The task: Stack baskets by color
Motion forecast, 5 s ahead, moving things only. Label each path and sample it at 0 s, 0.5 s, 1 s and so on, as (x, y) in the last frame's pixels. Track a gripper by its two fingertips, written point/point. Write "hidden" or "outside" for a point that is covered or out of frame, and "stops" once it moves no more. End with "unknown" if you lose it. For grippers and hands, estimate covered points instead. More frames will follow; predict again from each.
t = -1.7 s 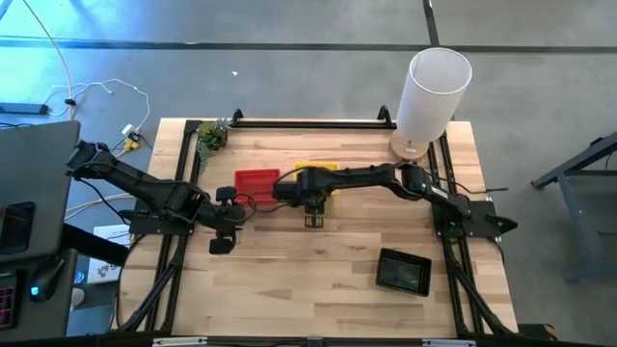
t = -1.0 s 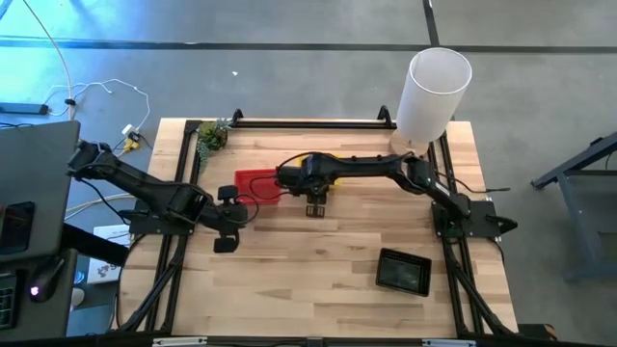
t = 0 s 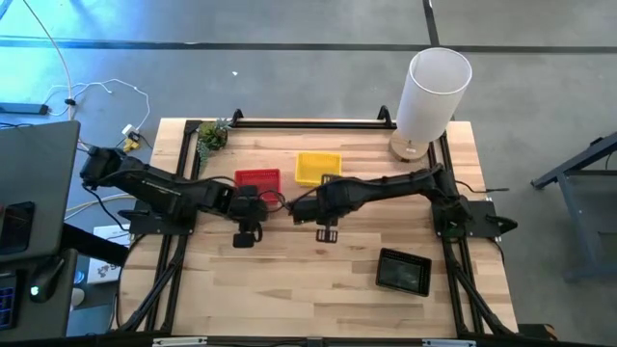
red basket: (257, 187) (258, 182) (258, 177) stops
black basket: (403, 272) (403, 272) (403, 272) (403, 272) (403, 272) (403, 272) (403, 272) (403, 272) (403, 271) (403, 271) (402, 255)
robot's left gripper: (261, 219)/(261, 224) (261, 208)/(261, 214) (261, 197)/(261, 202) (263, 202)/(263, 207) (263, 214)/(262, 219) (263, 214)/(263, 219) (263, 214)/(263, 219) (263, 214)/(263, 219) (269, 213)/(269, 218) (274, 212)/(274, 218) (274, 212)/(274, 218)
robot's right gripper: (324, 214)/(325, 207) (329, 217)/(330, 210) (329, 217)/(330, 211) (332, 229)/(333, 222) (347, 243)/(348, 236) (365, 267)/(366, 260) (381, 294)/(383, 287) (391, 315)/(394, 308) (409, 325)/(413, 320) (406, 302)/(411, 298) (404, 280)/(409, 277)

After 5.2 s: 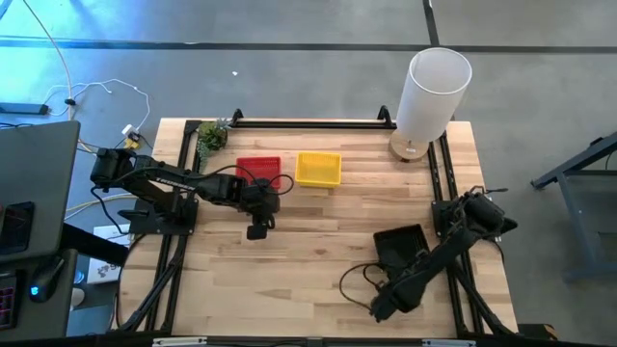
black basket: (402, 249) (398, 229) (393, 209) (390, 194) (389, 189) (389, 183) stops
robot's left gripper: (274, 212)/(274, 218) (275, 212)/(274, 218) (275, 212)/(275, 218) (275, 212)/(274, 218) (275, 212)/(274, 218) (275, 212)/(274, 218) (275, 211)/(274, 217) (265, 204)/(265, 209) (259, 208)/(258, 214) (253, 210)/(251, 216) (249, 209)/(247, 215)
robot's right gripper: (403, 271)/(408, 267) (394, 253)/(399, 249) (382, 228)/(386, 224) (386, 221)/(390, 217) (394, 214)/(398, 210) (392, 204)/(396, 200) (392, 191)/(397, 187) (384, 194)/(389, 191) (372, 204)/(374, 198) (386, 190)/(387, 183) (390, 197)/(390, 190)

